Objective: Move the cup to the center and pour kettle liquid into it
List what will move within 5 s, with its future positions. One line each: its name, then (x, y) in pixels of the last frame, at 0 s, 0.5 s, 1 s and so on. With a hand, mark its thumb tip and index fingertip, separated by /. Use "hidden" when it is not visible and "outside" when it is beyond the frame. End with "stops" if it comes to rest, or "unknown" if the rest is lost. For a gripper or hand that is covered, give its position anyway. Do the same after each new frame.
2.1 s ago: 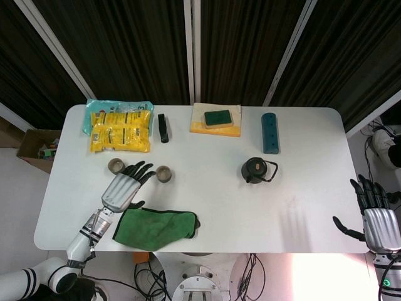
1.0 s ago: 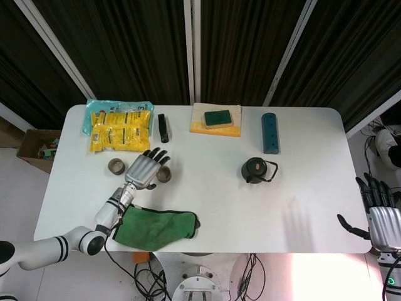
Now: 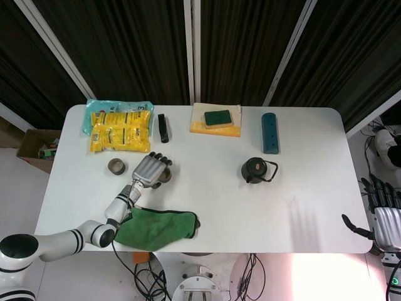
small gray-brown cup: (164, 174) (164, 174) (165, 174) (175, 174) (192, 175) (209, 177) stops
left robot hand: (160, 184)/(171, 164) (162, 182)/(171, 166) (164, 182)/(172, 167) (174, 182)/(183, 167) (190, 184)/(200, 168) (207, 186)/(219, 170) (211, 186)/(223, 169) (213, 184)/(225, 166) (208, 180)/(220, 159) (160, 178)/(173, 146) (92, 193)/(91, 156)
right robot hand: (343, 215)/(362, 178) (343, 215)/(361, 178) (342, 215)/(360, 178) (342, 215)/(359, 179) (342, 216)/(360, 179) (343, 216)/(361, 179) (344, 215)/(362, 179) (343, 215)/(361, 179) (340, 215)/(357, 178) (327, 210)/(335, 172) (305, 189)/(297, 154)

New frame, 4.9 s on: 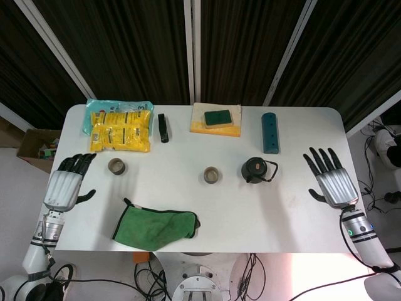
left robot hand: (95, 191)/(96, 154) (79, 200)/(73, 163) (77, 201)/(68, 165) (78, 203)/(69, 166) (76, 204)/(68, 168) (75, 204)/(66, 167) (77, 206)/(69, 169) stops
right robot hand: (310, 190)/(304, 155) (286, 183)/(271, 152) (267, 177)/(251, 148) (256, 167)/(241, 140) (252, 162)/(234, 135) (249, 157)/(229, 131) (257, 164)/(236, 132) (258, 165)/(237, 138) (254, 164)/(236, 147) (253, 163)/(238, 154) (253, 163)/(243, 158)

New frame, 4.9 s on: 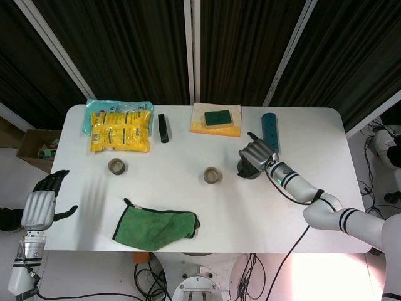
black kettle: (251, 166) (251, 166) (251, 167) (252, 171) (254, 169) (257, 166) (257, 167) (258, 167) (262, 164) (258, 162) (245, 160)
right robot hand: (253, 163)/(242, 158) (254, 164)/(245, 160) (255, 165)/(247, 160) (255, 165)/(248, 160) (256, 164)/(250, 159) (258, 165)/(252, 158) (258, 164)/(253, 157) (258, 164)/(253, 157) (260, 165)/(254, 158) (256, 163)/(250, 156) (242, 161)/(236, 154)

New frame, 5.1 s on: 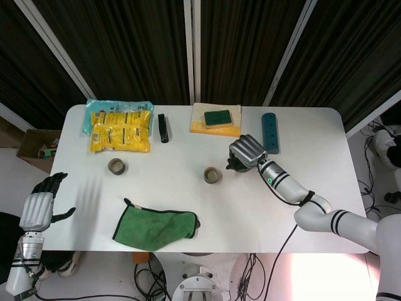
black kettle: (241, 159) (230, 158) (224, 159) (224, 158) (226, 156) (227, 154) stops
right robot hand: (238, 161)/(232, 154) (226, 161)/(219, 155) (219, 163)/(213, 157) (217, 164)/(211, 159) stops

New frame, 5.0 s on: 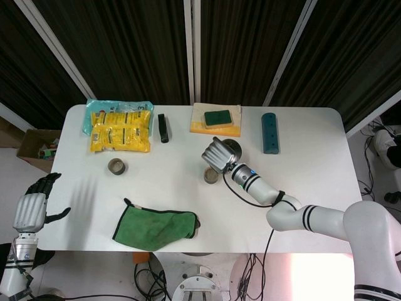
black kettle: (227, 152) (225, 157) (221, 159) (234, 157) (254, 172) (255, 175) stops
right robot hand: (216, 164)/(210, 159) (215, 166)/(209, 161) (216, 162)/(209, 156) (241, 155)/(234, 145) (263, 171)/(257, 160) (263, 174)/(258, 163) (263, 175)/(257, 165) (262, 174)/(256, 165) (262, 174)/(256, 164) (261, 176)/(251, 165) (263, 175)/(248, 144)

